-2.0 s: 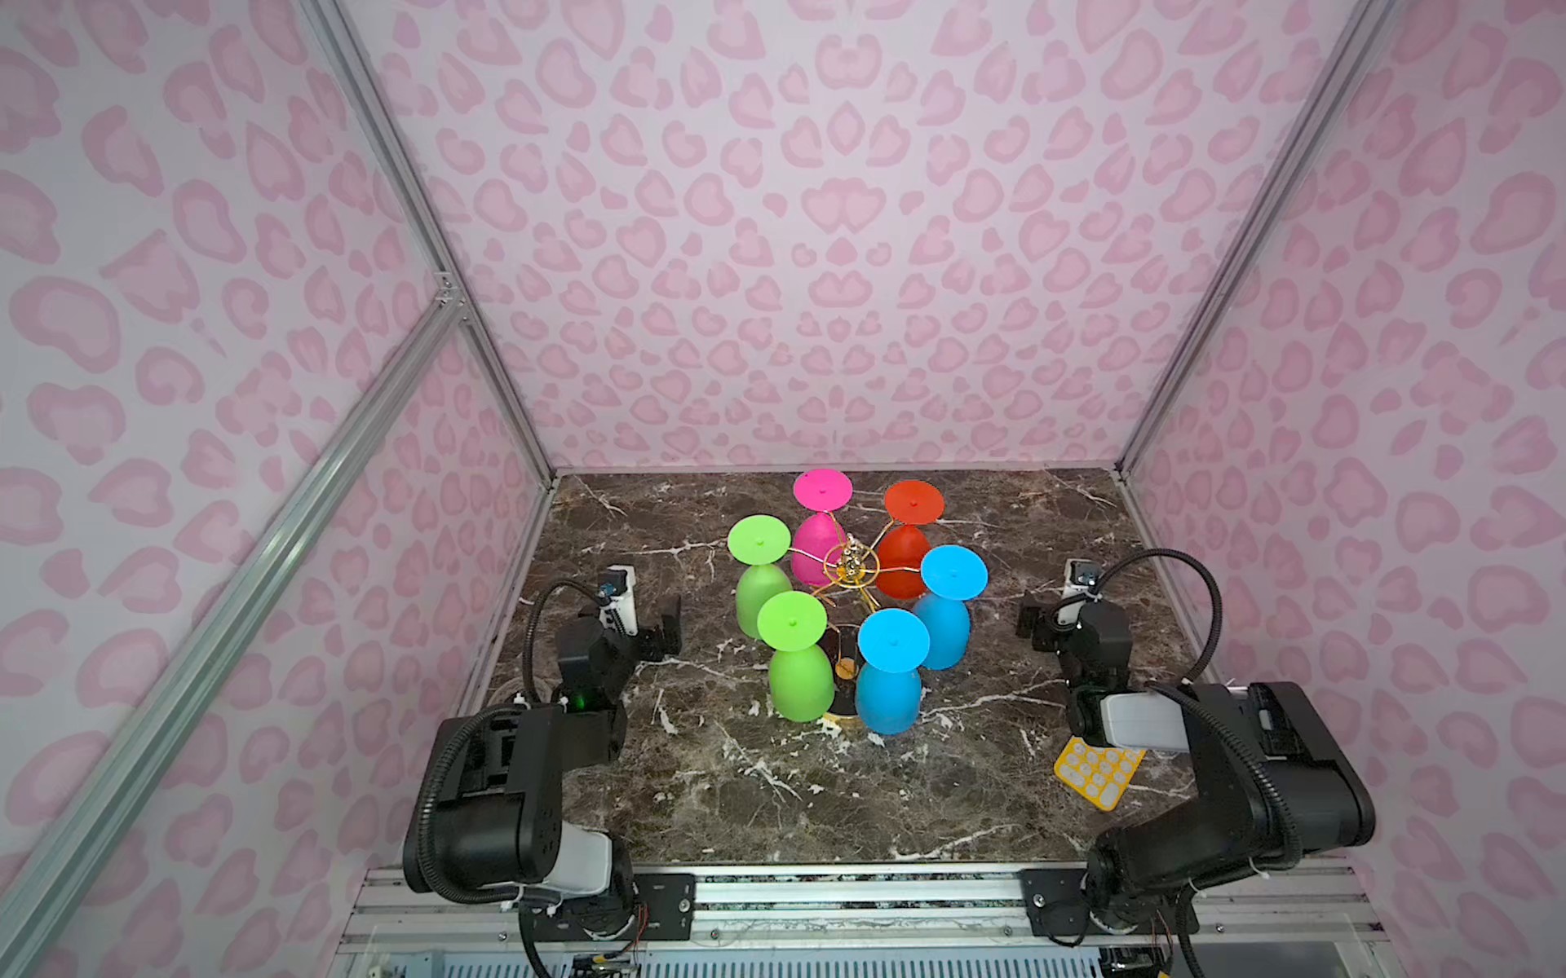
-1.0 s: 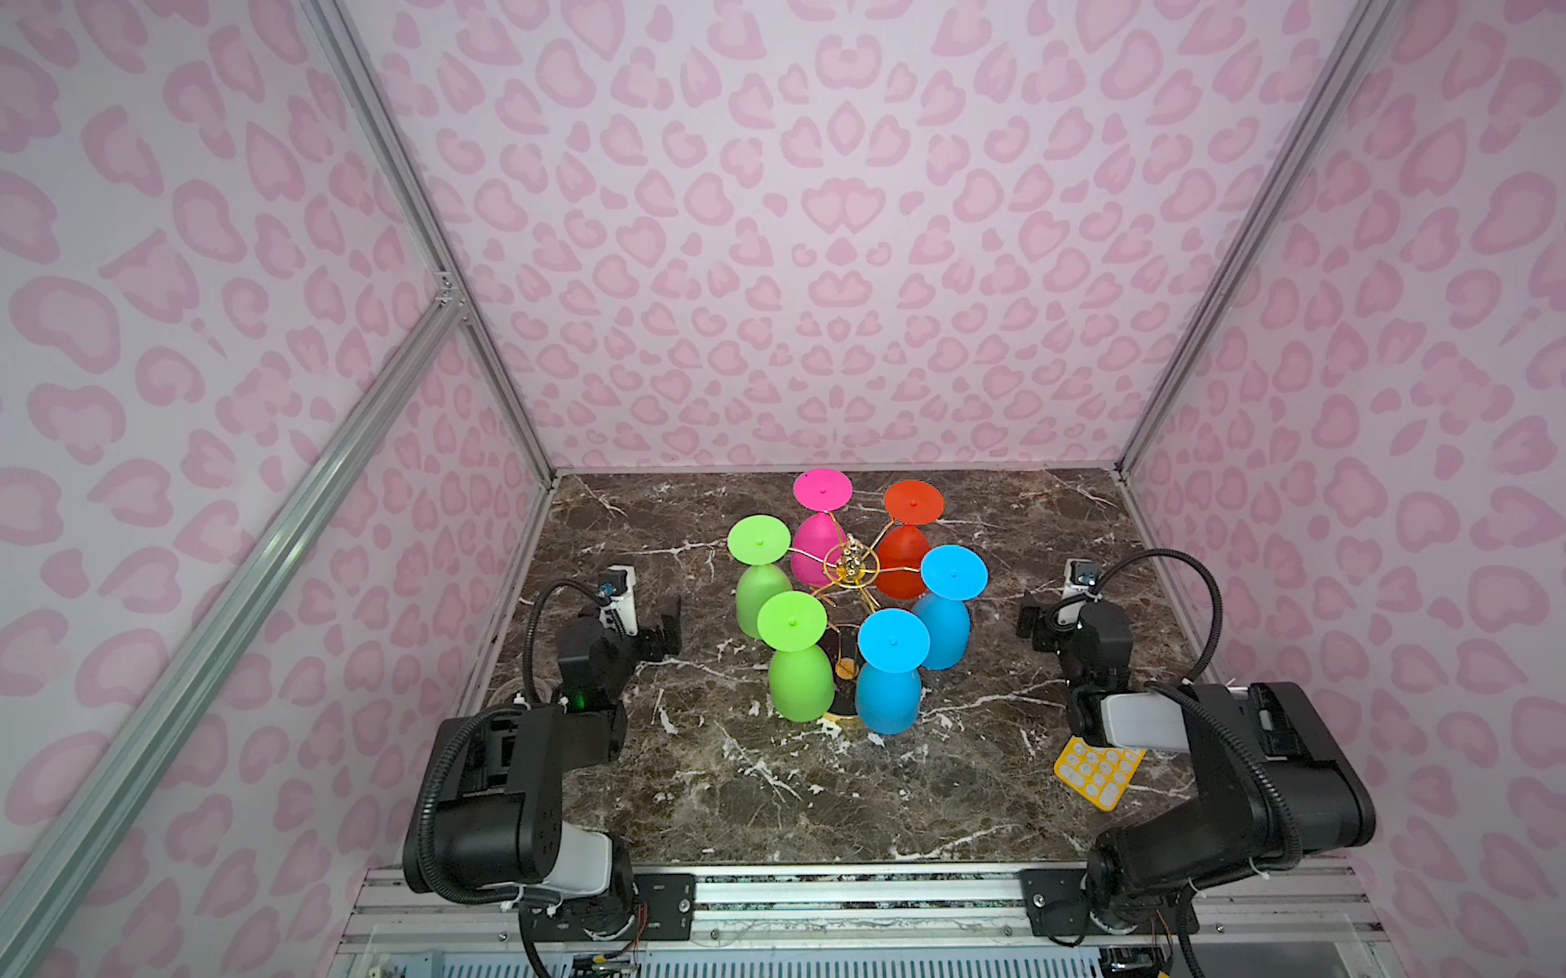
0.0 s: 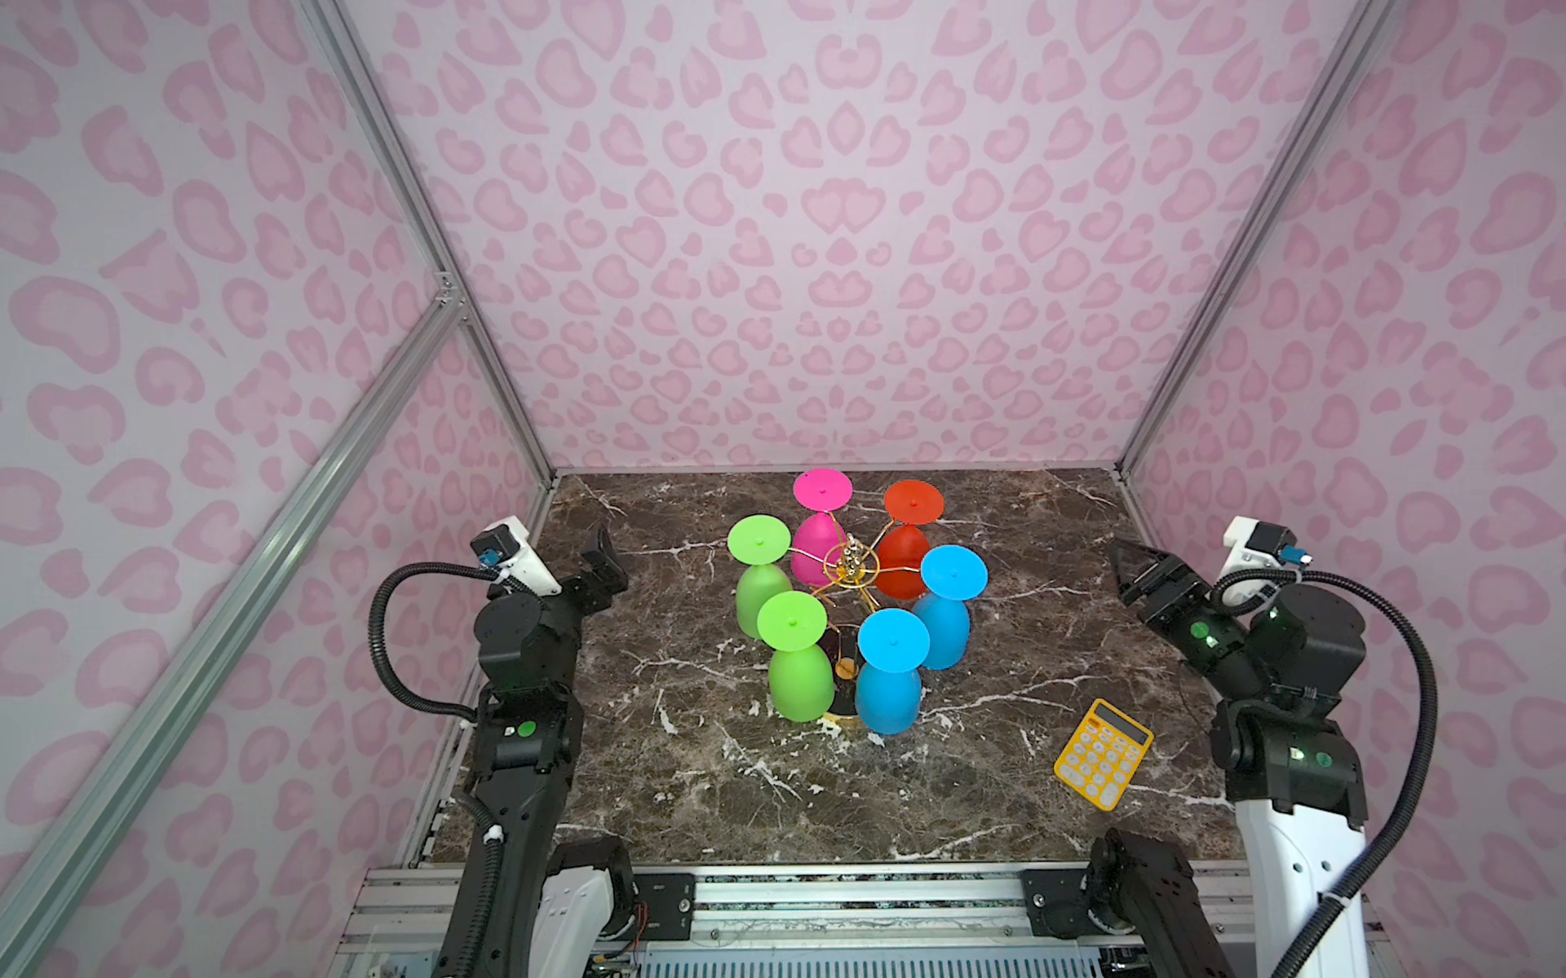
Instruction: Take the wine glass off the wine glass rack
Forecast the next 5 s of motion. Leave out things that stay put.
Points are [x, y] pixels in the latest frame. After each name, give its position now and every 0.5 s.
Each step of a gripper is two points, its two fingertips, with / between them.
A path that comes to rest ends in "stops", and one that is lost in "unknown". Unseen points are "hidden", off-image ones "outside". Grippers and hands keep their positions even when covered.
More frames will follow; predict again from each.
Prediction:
robot's right gripper: [1110, 542]/[1140, 567] [1057, 595]/[1063, 617] [994, 580]/[998, 598] [986, 562]/[989, 576] [977, 565]/[978, 573] [978, 559]/[978, 569] [976, 563]/[977, 567] [979, 557]/[979, 558] [978, 553]/[977, 555] [963, 555]/[963, 556] [952, 548]/[953, 550]

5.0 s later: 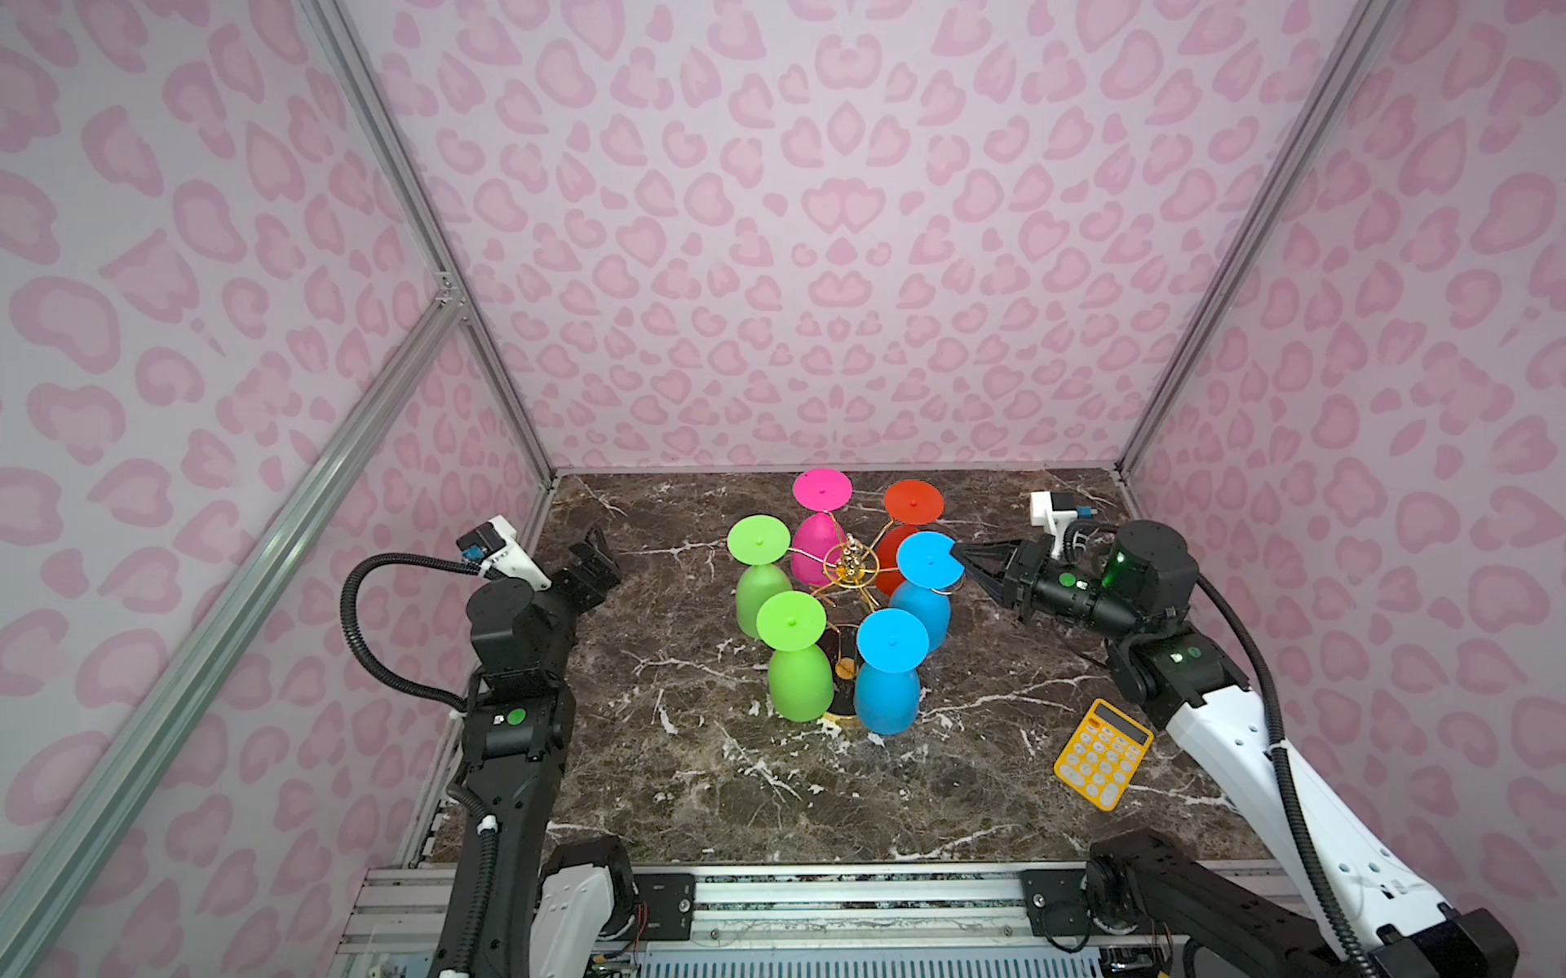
blue plastic wine glass: [925, 592] [918, 589] [920, 593] [917, 596] [916, 595] [923, 610] [935, 628] [979, 625] [1050, 567] [1065, 472] [962, 435]
robot's left gripper: [538, 558]/[594, 526] [538, 558]/[594, 526] [538, 559]/[594, 526] [538, 560]/[594, 527] [538, 561]/[593, 527] [538, 562]/[592, 528] [539, 563]/[592, 528] [540, 563]/[592, 528] [548, 533]/[604, 503] [639, 430]/[671, 423] [764, 410]/[780, 412]
robot's right gripper: [952, 548]/[953, 550] [946, 547]/[946, 549] [949, 555]/[949, 557] [944, 555]/[944, 556] [942, 555]/[942, 556] [946, 570]/[946, 571] [962, 586]/[962, 587] [1016, 592]/[1016, 594] [1093, 542]/[1094, 544] [1094, 420]/[1095, 421] [974, 384]/[975, 383]

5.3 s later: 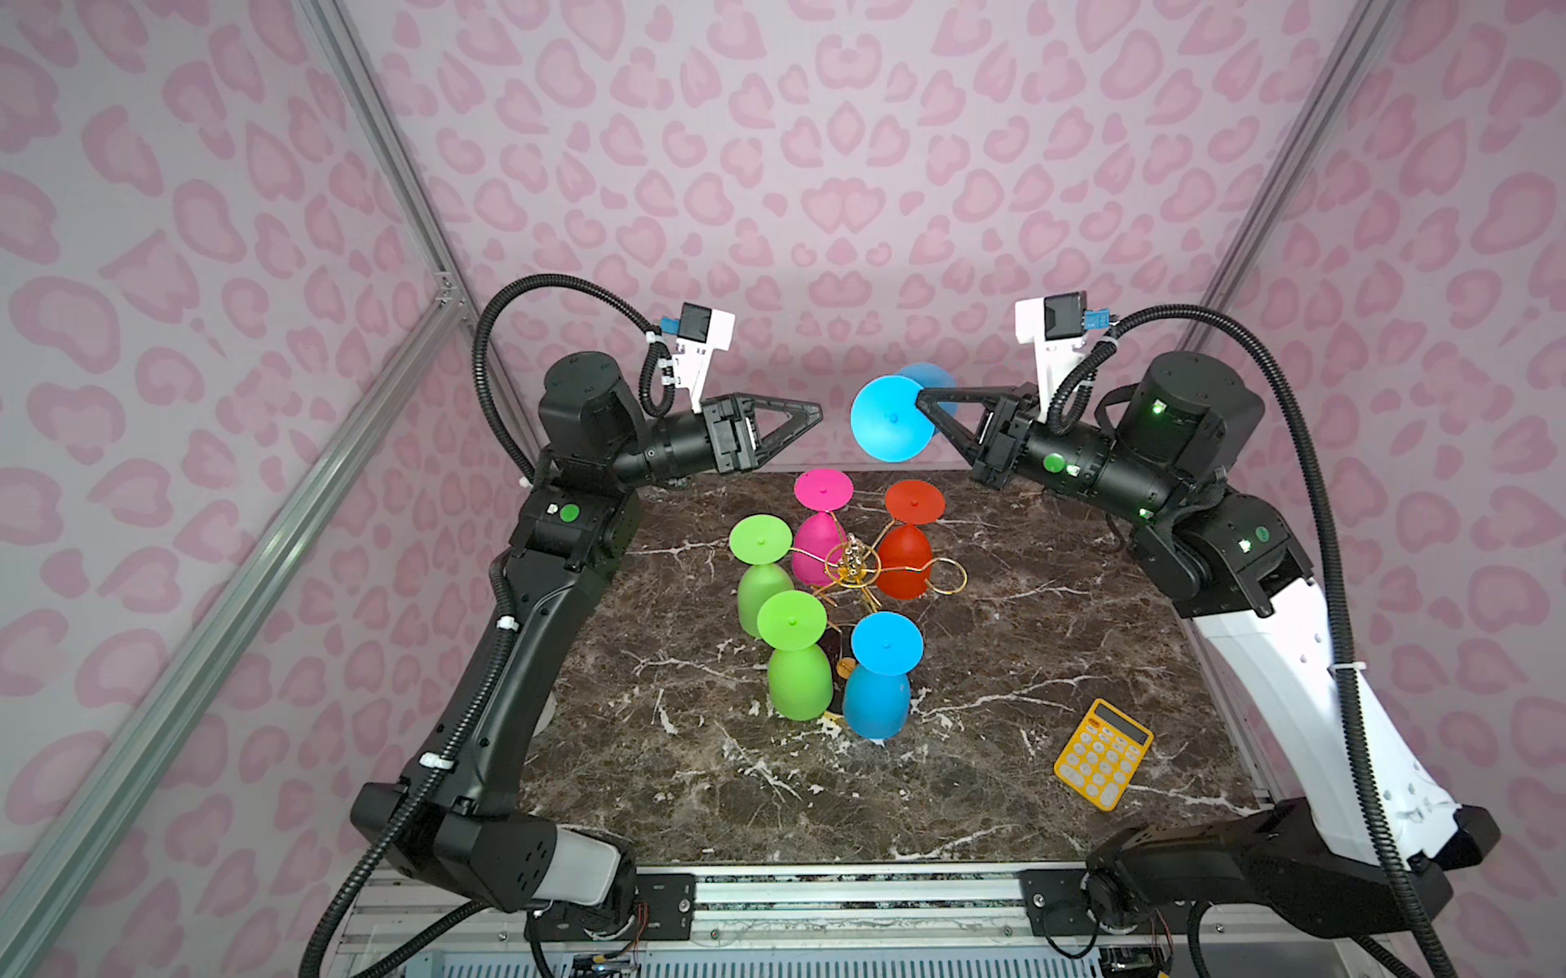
blue plastic wine glass: [900, 413] [881, 417] [866, 418] [863, 401] [859, 372] [861, 364] [861, 364] [864, 369] [866, 372] [869, 374] [908, 365]
robot's left gripper: [808, 412]/[821, 413] [834, 413]/[841, 417] [848, 417]/[851, 420] [850, 415]/[850, 416] [853, 371]/[853, 370] [852, 367]/[852, 366] [852, 365]/[852, 364] [853, 370]/[853, 369] [855, 372]/[855, 371] [856, 369]/[856, 368] [859, 369]/[854, 352]
robot's right gripper: [920, 397]/[921, 396] [880, 409]/[881, 408] [874, 404]/[875, 403] [877, 390]/[879, 389] [933, 450]/[982, 417] [896, 454]/[959, 400] [858, 422]/[921, 366] [846, 398]/[905, 345] [843, 399]/[897, 347] [846, 400]/[889, 357] [867, 408]/[913, 364]

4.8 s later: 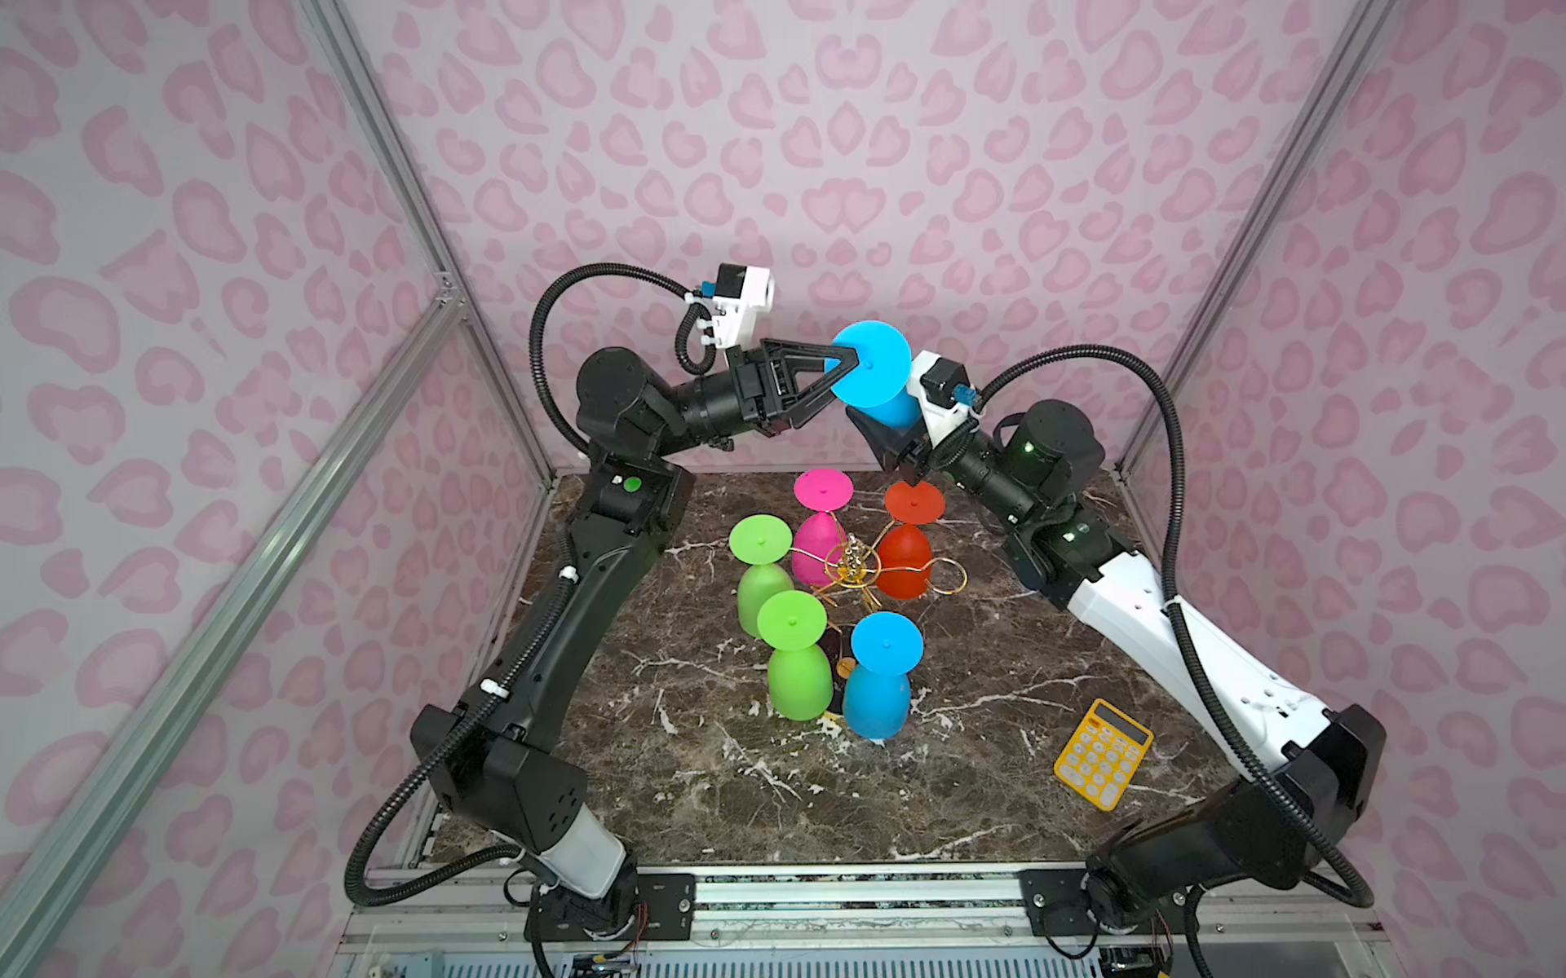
blue plastic wine glass: [878, 377] [952, 347] [942, 369] [917, 396] [891, 424] [877, 442] [882, 445] [866, 417] [844, 406] stops
robot's left gripper: [858, 370]/[855, 357] [848, 367]/[855, 362] [777, 375]/[823, 405] [800, 373]/[830, 413] [823, 395]/[840, 427] [828, 400]/[834, 412] [828, 397]/[831, 401] [789, 370]/[793, 372] [750, 372]/[753, 373] [760, 380]/[764, 382] [760, 386]/[763, 387]
robot's right gripper: [851, 407]/[894, 363] [920, 389]/[973, 350] [921, 415]/[971, 383] [892, 457]/[938, 422] [867, 470]/[910, 433] [858, 477]/[901, 440] [847, 486]/[899, 440] [901, 472]/[970, 416] [976, 434]/[1009, 413] [919, 414]/[942, 399] [888, 401]/[896, 397]

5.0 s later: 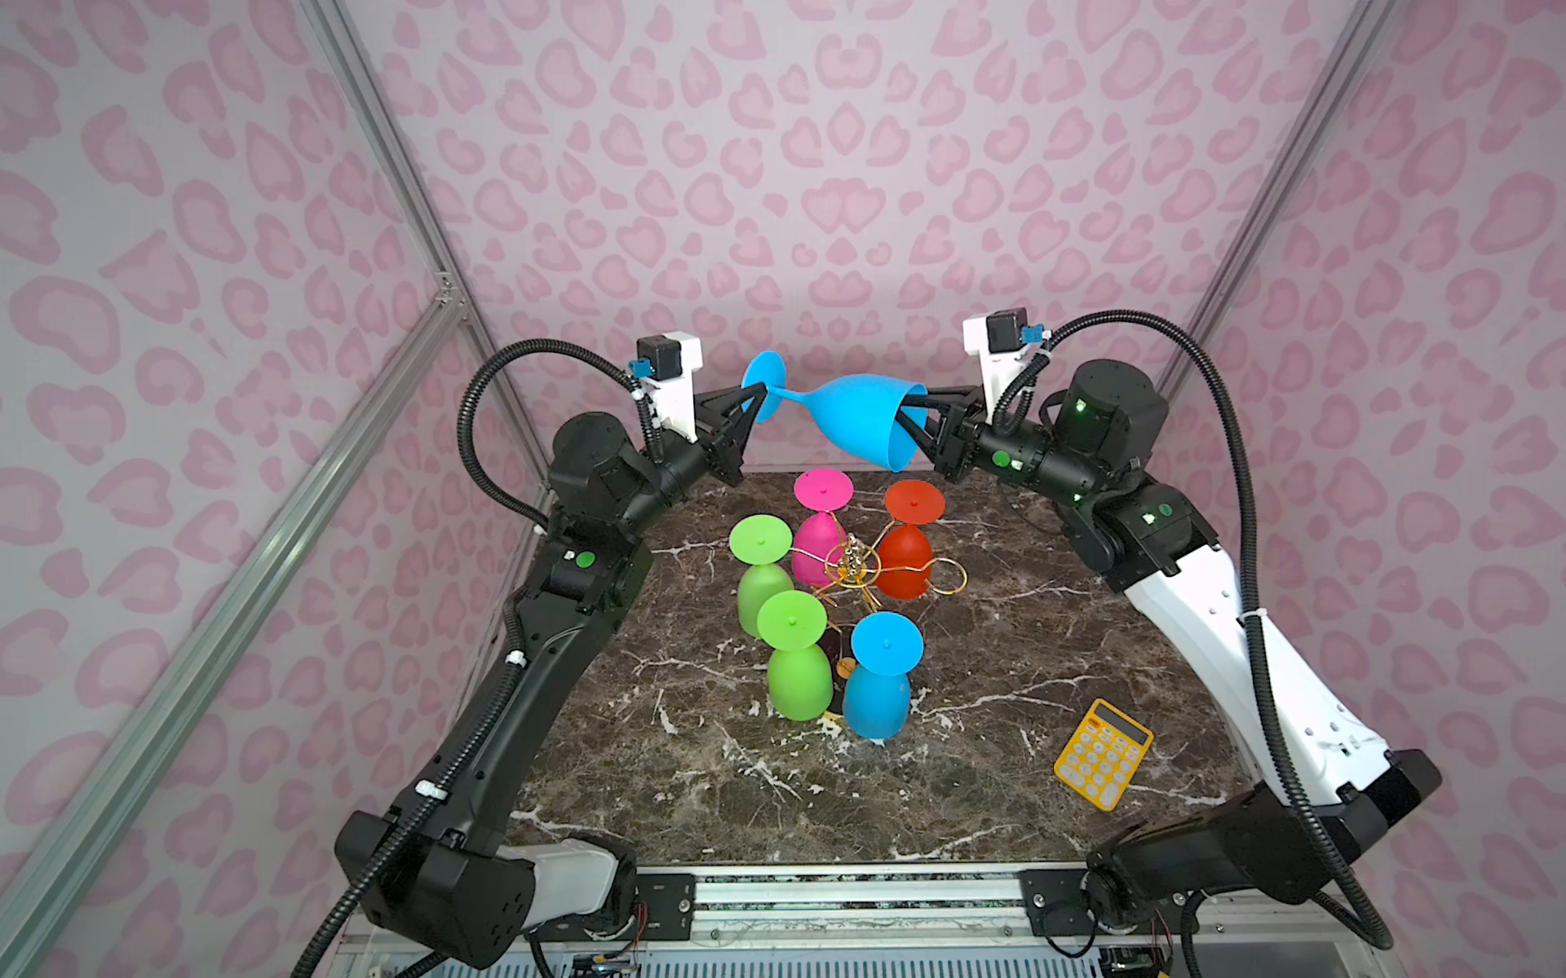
blue plastic wine glass: [849, 411] [864, 403] [1011, 345] [1015, 411] [1001, 489] [977, 517] [967, 531] stops
robot's left gripper: [760, 386]/[763, 387] [740, 380]/[775, 394] [667, 391]/[742, 415] [602, 452]/[688, 465] [593, 479]/[678, 487] [592, 492]/[677, 499] [596, 498]/[679, 504] [597, 501]/[679, 507] [601, 499]/[682, 503] stops
robot's right gripper: [888, 401]/[896, 397] [907, 395]/[909, 394] [1057, 347]/[1060, 346] [1053, 407]/[1056, 407] [1027, 480]/[1029, 479] [999, 503]/[1001, 503] [988, 515]/[1000, 511] [1011, 462]/[1030, 459] [1060, 453]/[1079, 454] [1028, 559]/[1038, 562] [942, 632]/[949, 636]

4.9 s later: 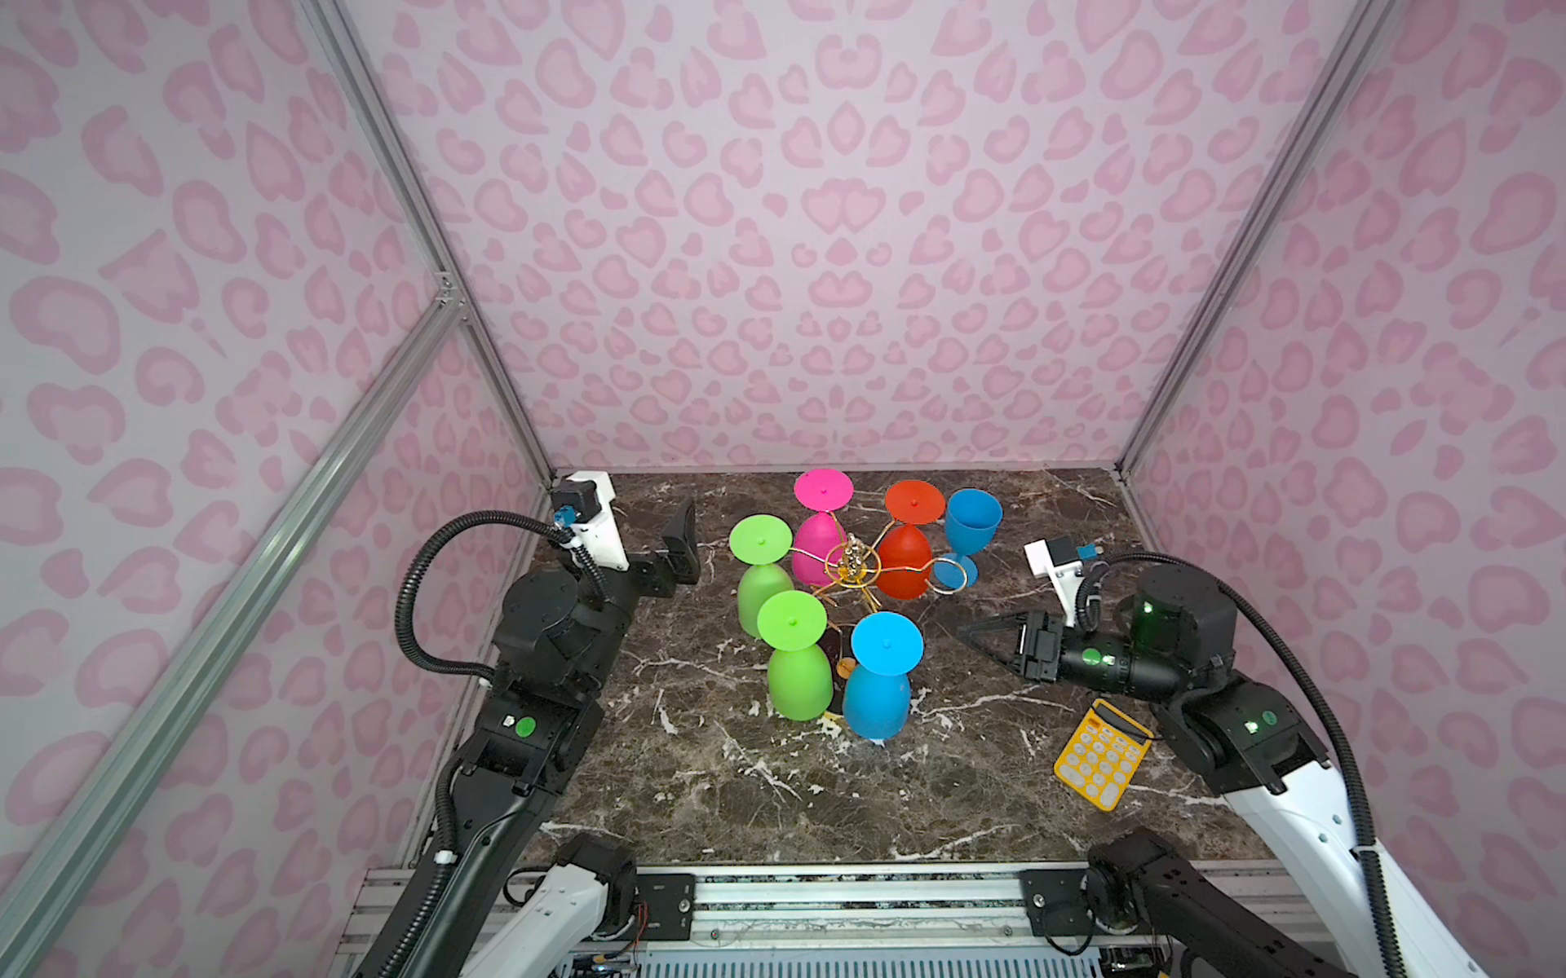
blue plastic wine glass: [881, 677] [881, 677] [881, 677] [881, 677] [881, 671] [883, 662] [882, 655] [881, 648] [877, 641] [869, 629] [864, 623]
robot's right gripper: [956, 629]/[962, 633] [920, 627]/[926, 632] [909, 631]/[915, 637] [907, 626]/[911, 630] [906, 626]/[907, 627] [905, 621]/[906, 622] [906, 615]/[906, 616] [908, 604]/[909, 605] [905, 592]/[905, 593] [899, 578]/[900, 579] [885, 574]/[886, 575]

